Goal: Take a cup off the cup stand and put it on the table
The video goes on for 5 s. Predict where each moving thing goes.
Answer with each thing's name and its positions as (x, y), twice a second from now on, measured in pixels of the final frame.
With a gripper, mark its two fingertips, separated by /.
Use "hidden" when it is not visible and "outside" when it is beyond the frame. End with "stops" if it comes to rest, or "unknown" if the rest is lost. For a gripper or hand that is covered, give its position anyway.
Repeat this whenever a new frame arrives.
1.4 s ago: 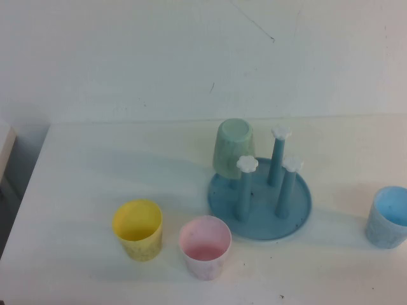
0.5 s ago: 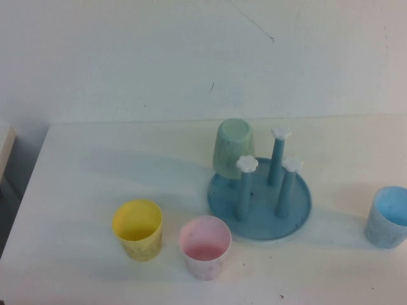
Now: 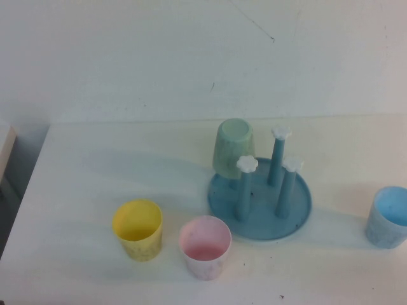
robot's left gripper: outside outside outside outside outside outside (23, 221)/(23, 221) (147, 159)/(147, 159) (203, 112)/(225, 124) (225, 108)/(260, 126) (219, 114)/(253, 132)

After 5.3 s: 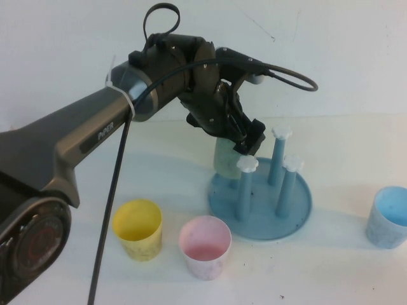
green plastic cup: (233, 149) (233, 145) (233, 141) (233, 137) (224, 147) (215, 146) (206, 132) (205, 131) (204, 129) (201, 127) (198, 123)
robot's left gripper: (221, 132)/(255, 149) (229, 138)/(257, 150) (225, 82)/(258, 96) (215, 112)/(251, 127) (200, 206)/(233, 203) (199, 141)/(212, 109) (203, 153)/(206, 107) (204, 153)/(205, 106) (201, 152)/(203, 105) (202, 151)/(203, 104) (200, 146)/(203, 101)
robot's right gripper: outside outside outside outside outside outside (316, 197)/(319, 181) (264, 159)/(266, 146) (229, 170)/(229, 137) (192, 140)/(193, 132) (190, 138)/(191, 136)

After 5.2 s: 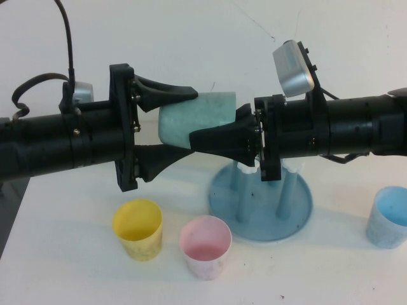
green plastic cup: (198, 121) (198, 118) (240, 138) (281, 166) (318, 204) (355, 242) (351, 245) stops
robot's left gripper: (200, 146)/(203, 100) (201, 143)/(206, 100) (176, 141)/(180, 98) (122, 132)/(123, 132) (17, 132)/(17, 132) outside outside outside outside outside outside
robot's right gripper: (190, 138)/(191, 136) (190, 138)/(190, 136) (215, 133)/(215, 131) (333, 209)/(333, 206) (373, 245)/(373, 243) (351, 265)/(351, 263) (338, 281)/(342, 268) (348, 245)/(356, 224) (367, 225)/(370, 219) (382, 241)/(382, 241) (383, 238)/(383, 238)

